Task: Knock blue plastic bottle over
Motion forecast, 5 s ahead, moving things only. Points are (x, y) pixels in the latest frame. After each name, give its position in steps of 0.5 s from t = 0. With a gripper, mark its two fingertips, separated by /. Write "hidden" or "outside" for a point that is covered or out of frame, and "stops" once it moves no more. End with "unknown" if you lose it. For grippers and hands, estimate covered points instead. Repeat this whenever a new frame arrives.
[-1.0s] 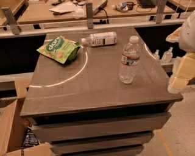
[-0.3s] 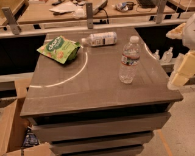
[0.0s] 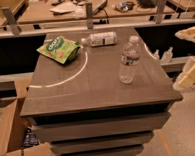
clear water bottle with red-edged label: (130, 60) (130, 60) (130, 60) (130, 60) (130, 60) (130, 60) (130, 60) (130, 60) (130, 60) (129, 60) (126, 56)
robot gripper: (175, 87)/(176, 34) (176, 90)/(186, 41) (169, 91)/(186, 49) (166, 82)/(177, 55) (164, 73)/(168, 63) (164, 70)/(166, 66) (161, 72)/(161, 69) (155, 77)/(156, 74) (149, 73)/(150, 70) (136, 68)/(138, 65) (122, 64)/(123, 61)

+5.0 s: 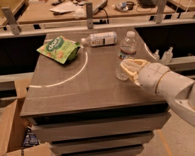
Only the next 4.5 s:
clear water bottle with red-edged label: (126, 56) (136, 54) (153, 59) hidden hidden hidden (158, 64) stops
robot gripper: (122, 64)/(123, 61) (108, 61)/(110, 58) (102, 60)/(104, 57) (110, 62)/(111, 59) (117, 64)/(118, 61) (128, 64)/(129, 61) (142, 64)/(143, 62) (155, 73)/(156, 70) (164, 85)/(165, 82) (164, 90)/(165, 87)

